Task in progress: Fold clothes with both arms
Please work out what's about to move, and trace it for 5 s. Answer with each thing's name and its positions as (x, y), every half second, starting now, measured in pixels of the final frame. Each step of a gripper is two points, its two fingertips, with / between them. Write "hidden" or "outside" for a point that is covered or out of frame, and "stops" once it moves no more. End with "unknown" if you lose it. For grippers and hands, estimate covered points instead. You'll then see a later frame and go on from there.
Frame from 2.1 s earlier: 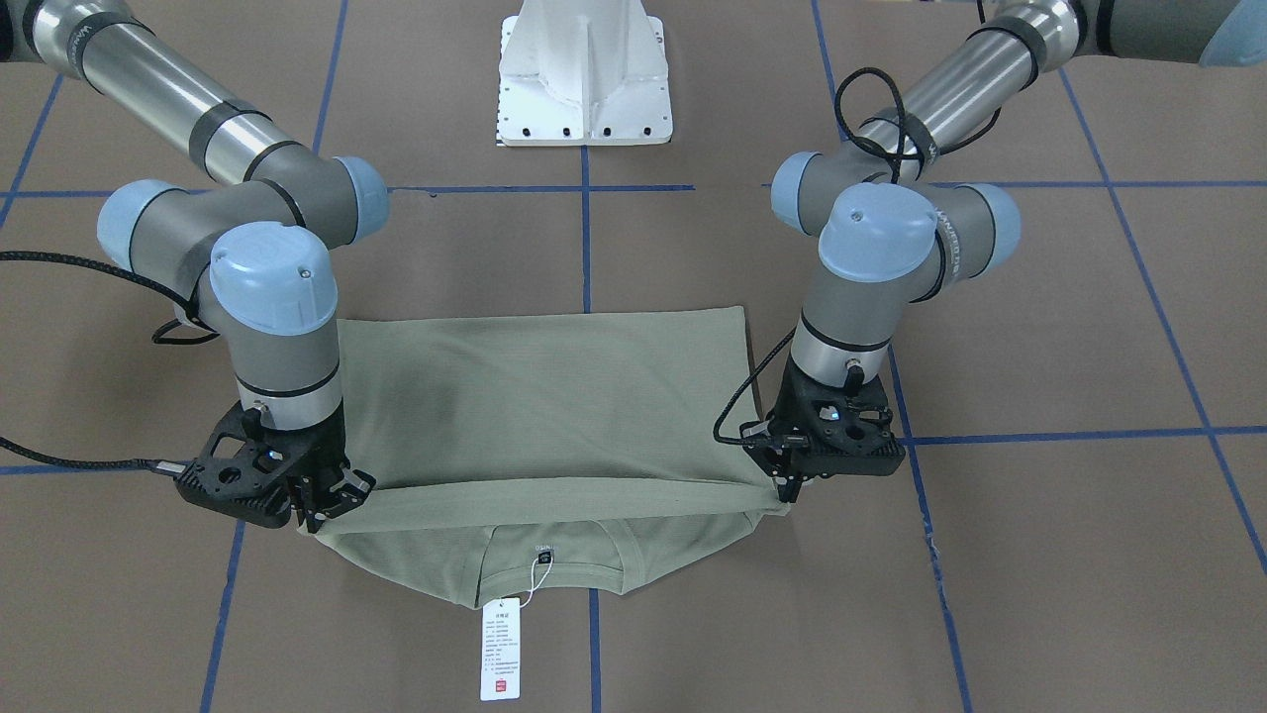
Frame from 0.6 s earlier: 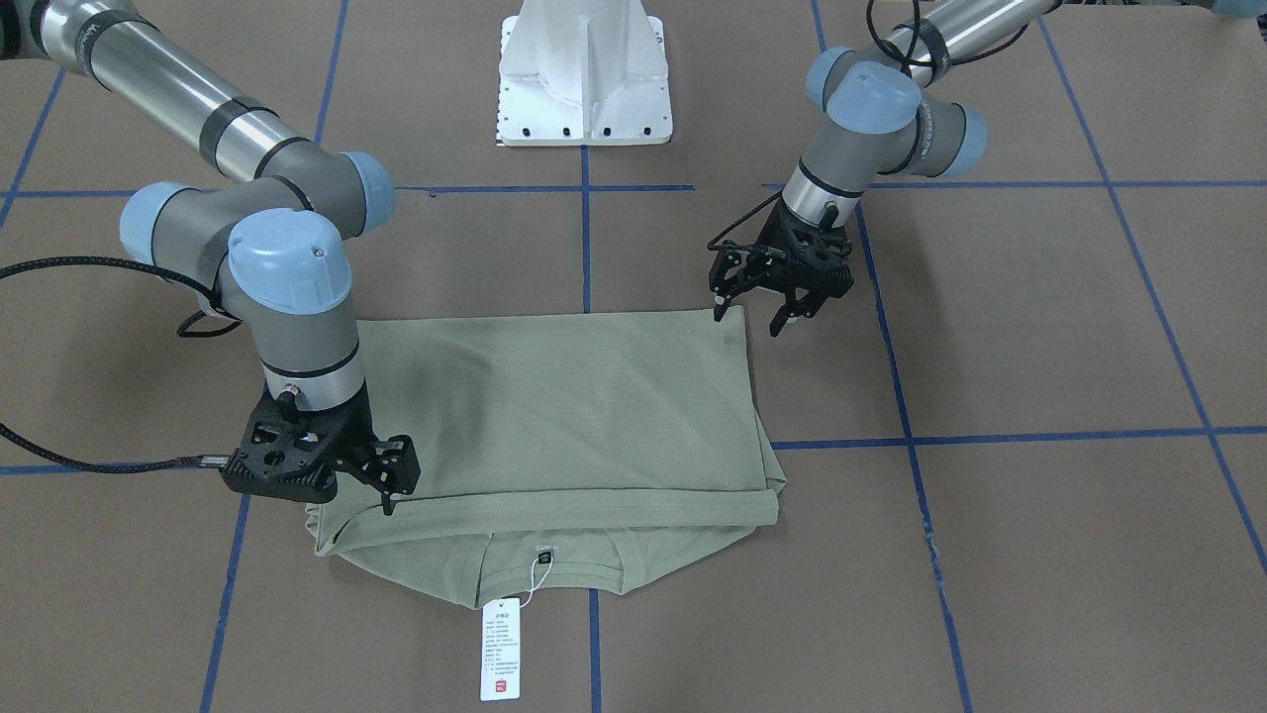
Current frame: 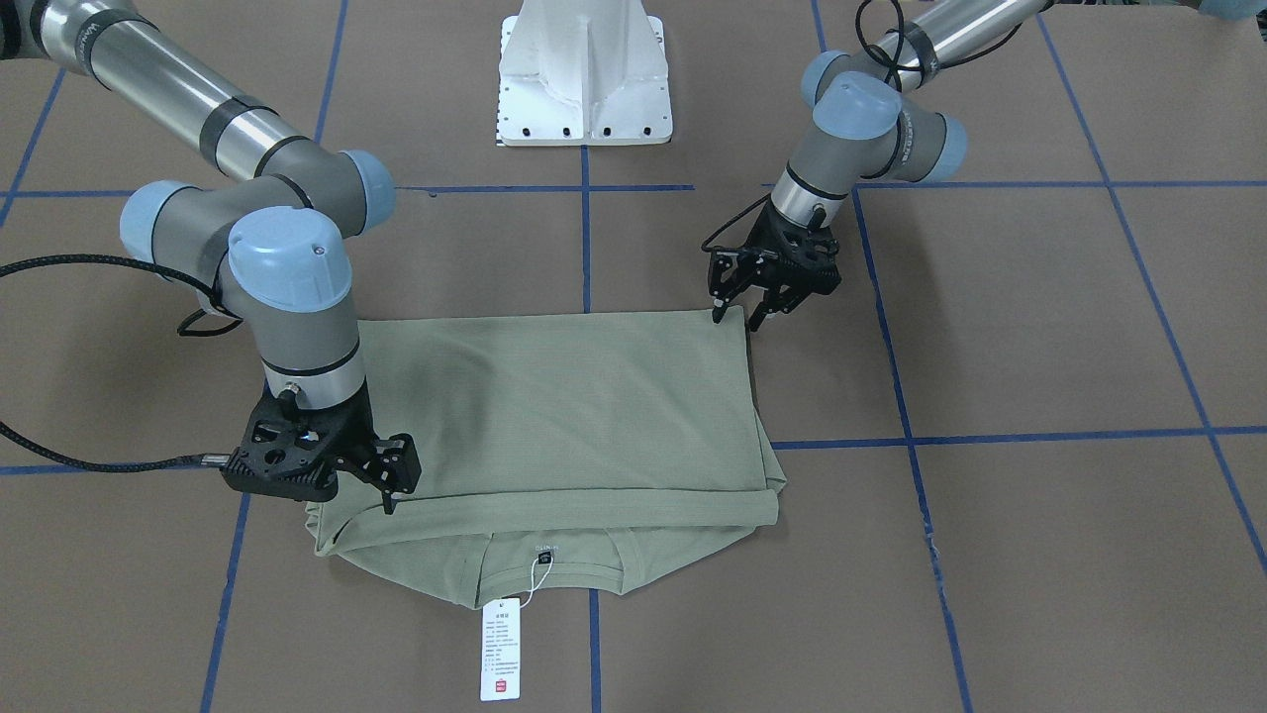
olive green T-shirt with white tag: (546, 440) (546, 440) (607, 453) (676, 476) (737, 519) stops
robot's left gripper: (752, 329)/(714, 320) (735, 325)/(733, 324) (775, 344)/(774, 344) (933, 484)/(932, 483) (982, 614)/(980, 614) (990, 612)/(953, 604) (1001, 561)/(919, 536) (991, 553)/(909, 528) stops
robot's right gripper: (388, 507)/(306, 495) (389, 507)/(307, 495) (389, 508)/(307, 496) (391, 507)/(310, 494) (398, 506)/(316, 495) (450, 500)/(373, 488) (557, 479)/(505, 465) (572, 452)/(534, 442) (576, 439)/(539, 430) (567, 438)/(544, 432) (551, 417)/(550, 417)

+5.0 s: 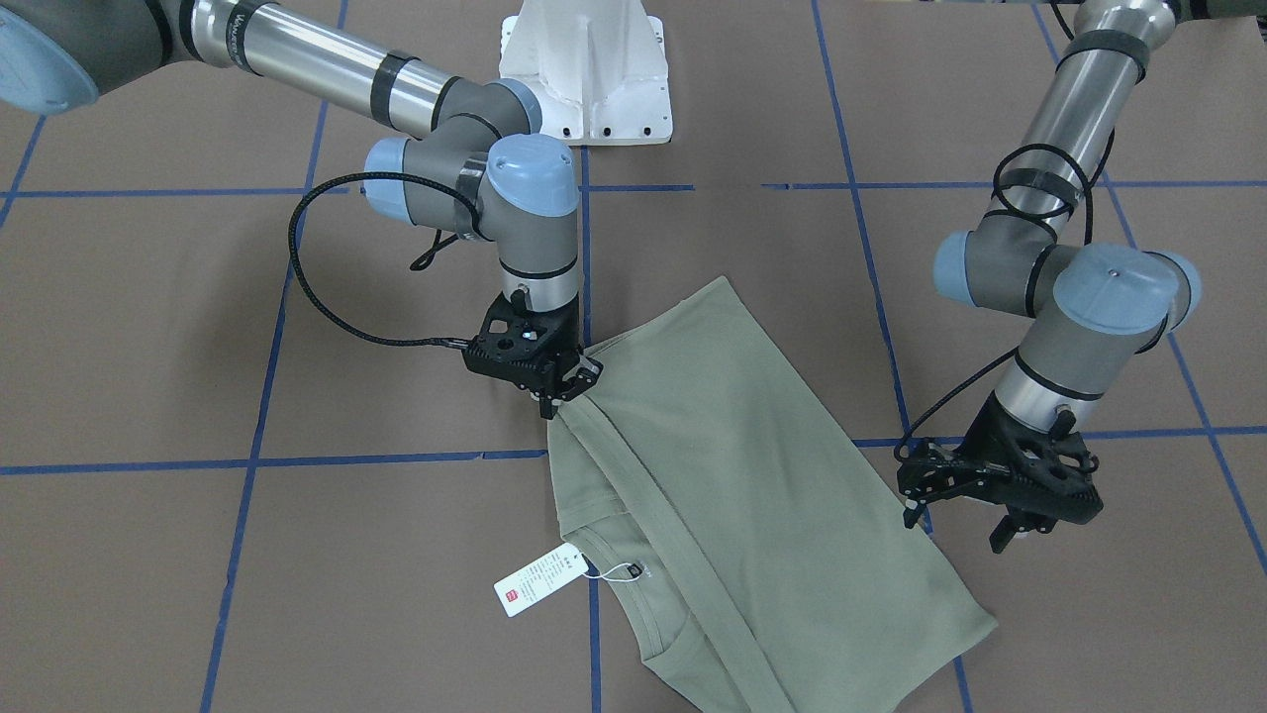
olive green T-shirt with white tag: (742, 523) (742, 523) (742, 523) (742, 523) (742, 523) (742, 523) (732, 508) (721, 493) (697, 464) (659, 419) (651, 410)
robot's left gripper: (990, 547)/(909, 523) (989, 546)/(909, 523) (988, 545)/(908, 523) (988, 545)/(908, 522) (988, 545)/(908, 523) (985, 544)/(905, 521) (983, 543)/(903, 520) (981, 543)/(902, 520) (978, 542)/(899, 518) (961, 531)/(885, 507) (951, 524)/(876, 498)
robot's right gripper: (550, 416)/(549, 416) (543, 407)/(541, 407) (553, 421)/(525, 414) (555, 424)/(530, 419) (561, 422)/(538, 417) (560, 423)/(539, 418) (552, 420)/(549, 419) (557, 388)/(556, 388) (541, 249)/(540, 248) (529, 222)/(526, 222) (545, 249)/(493, 245)

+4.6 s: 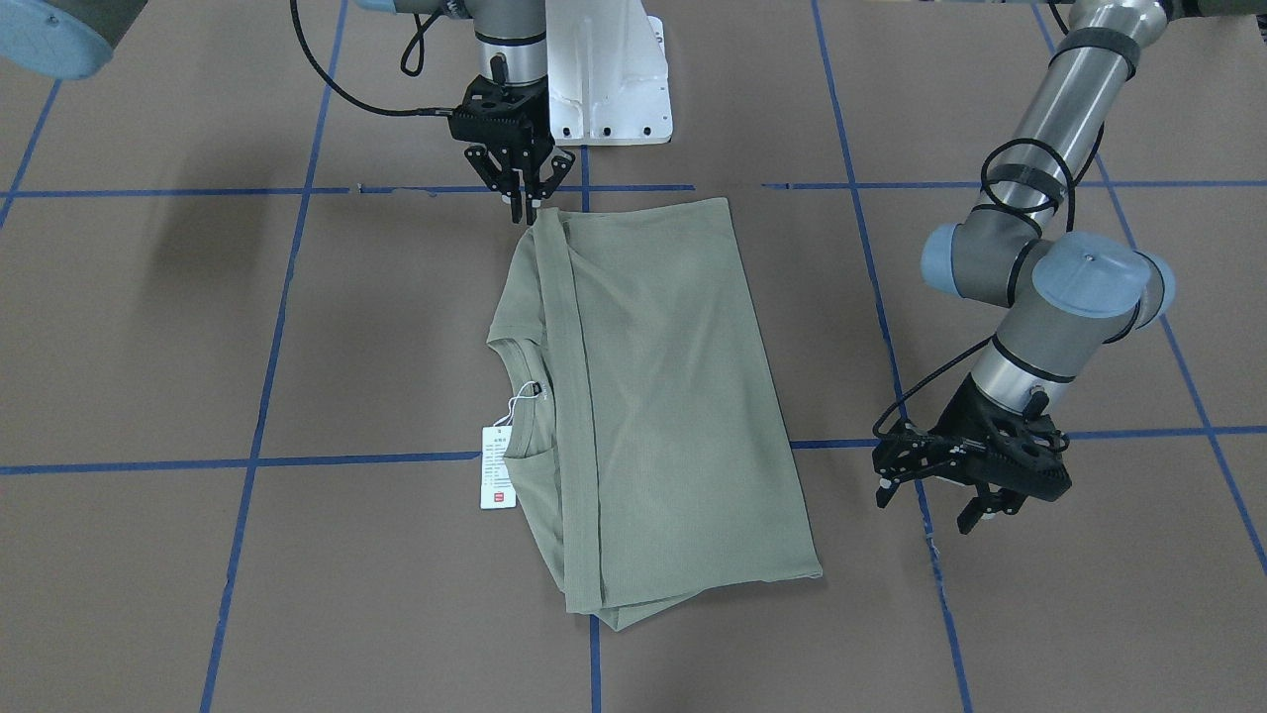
robot's left gripper: (957, 529)/(882, 504) (947, 520)/(873, 493) (954, 494)/(883, 464) stops
robot's right gripper: (530, 225)/(521, 224) (556, 258)/(498, 255) (592, 272)/(525, 278) (578, 266)/(532, 276) (575, 257)/(539, 266) (571, 252)/(541, 260) (557, 253)/(549, 255) (546, 255)/(545, 255) (503, 249)/(502, 249) (503, 241)/(494, 241) (535, 290)/(475, 295)

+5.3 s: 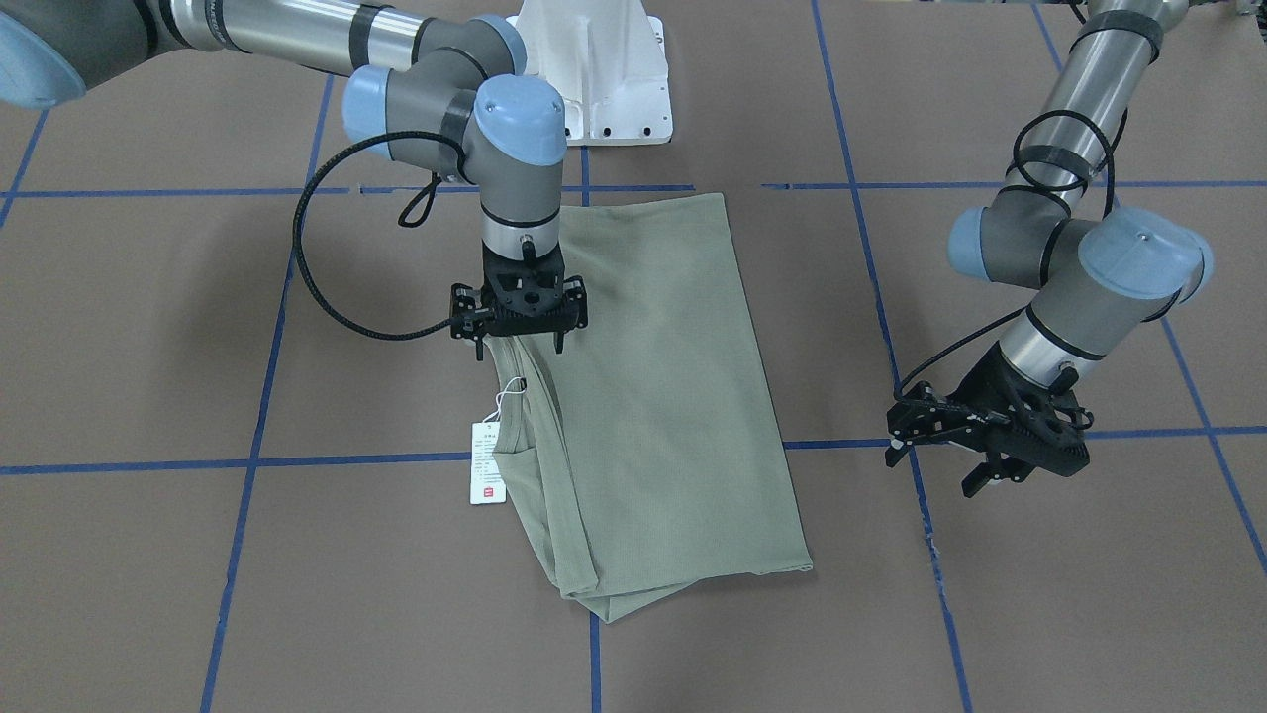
robot's left gripper: (961, 491)/(890, 463) (961, 491)/(890, 463) (960, 490)/(889, 462) (960, 490)/(889, 462) (960, 490)/(889, 461) (956, 488)/(885, 460) (937, 486)/(866, 460) (927, 483)/(857, 457) stops
robot's right gripper: (555, 352)/(483, 358) (562, 401)/(490, 409) (553, 405)/(484, 412) (527, 419)/(457, 427) (464, 452)/(390, 460) (484, 459)/(408, 472) (491, 462)/(413, 478) (474, 482)/(390, 491) (488, 492)/(405, 497) (567, 488)/(489, 494) (570, 495)/(497, 500)

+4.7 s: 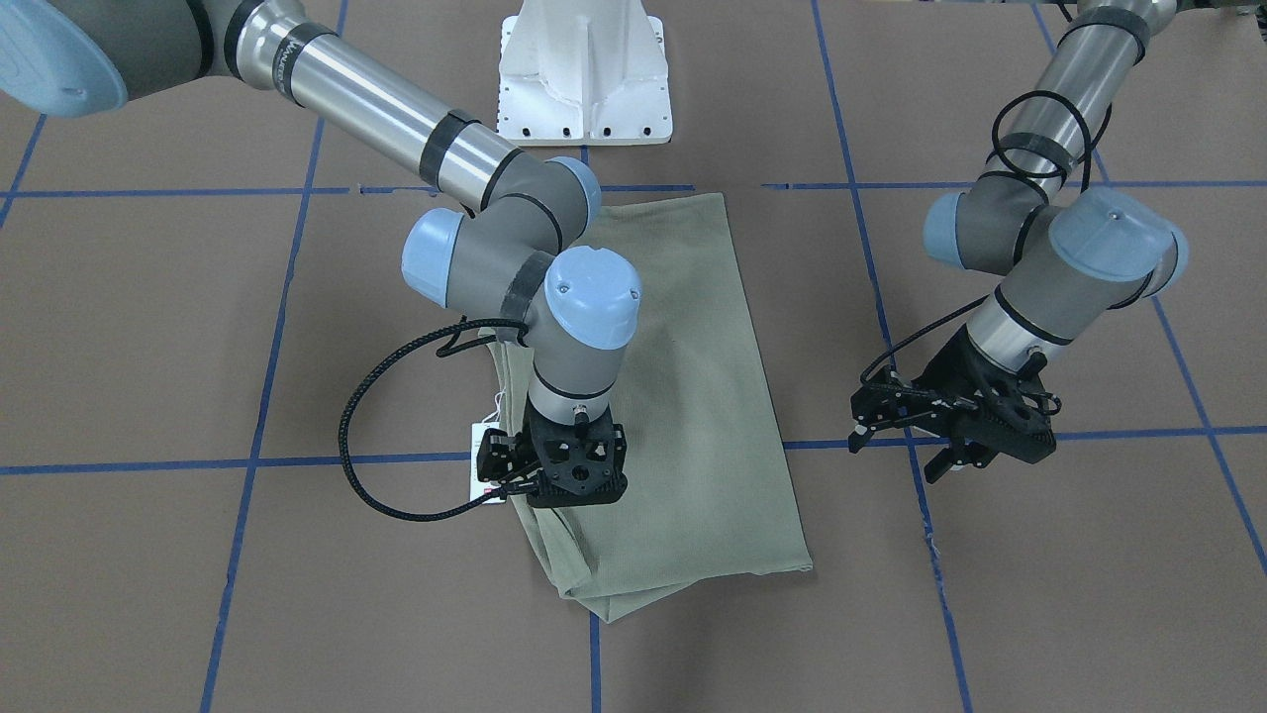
robot's left gripper: (923, 477)/(853, 448) (923, 476)/(853, 448) (922, 476)/(852, 448) (914, 468)/(843, 438) (871, 372)/(800, 349) (807, 259)/(747, 247) (752, 213)/(703, 212) (741, 208)/(698, 211) (730, 196)/(688, 199) (725, 197)/(688, 200) (718, 198)/(683, 201)
robot's right gripper: (580, 489)/(504, 494) (561, 499)/(488, 505) (523, 533)/(446, 542) (489, 558)/(402, 566) (517, 458)/(434, 461) (527, 319)/(458, 320) (525, 248)/(465, 245) stops

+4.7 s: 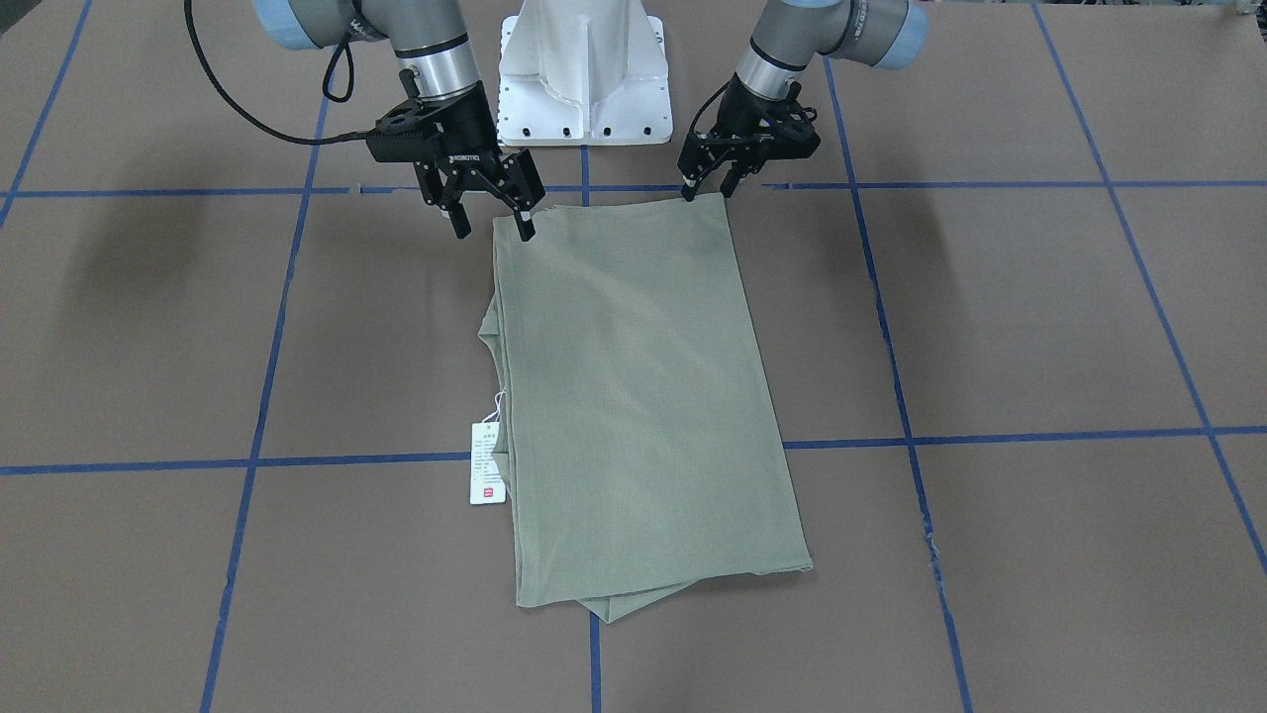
robot's left gripper: (722, 197)/(686, 200) (719, 200)/(684, 204) (722, 204)/(687, 208) (723, 206)/(688, 210) (709, 212)/(701, 213) stops
robot's right gripper: (528, 241)/(469, 239) (529, 240)/(470, 238) (530, 239)/(471, 237) (531, 238)/(472, 237) (534, 236)/(476, 234) (541, 230)/(486, 219) (541, 238)/(489, 225) (551, 247)/(499, 232) (553, 245)/(503, 231) (549, 247)/(515, 236) (539, 245)/(535, 243)

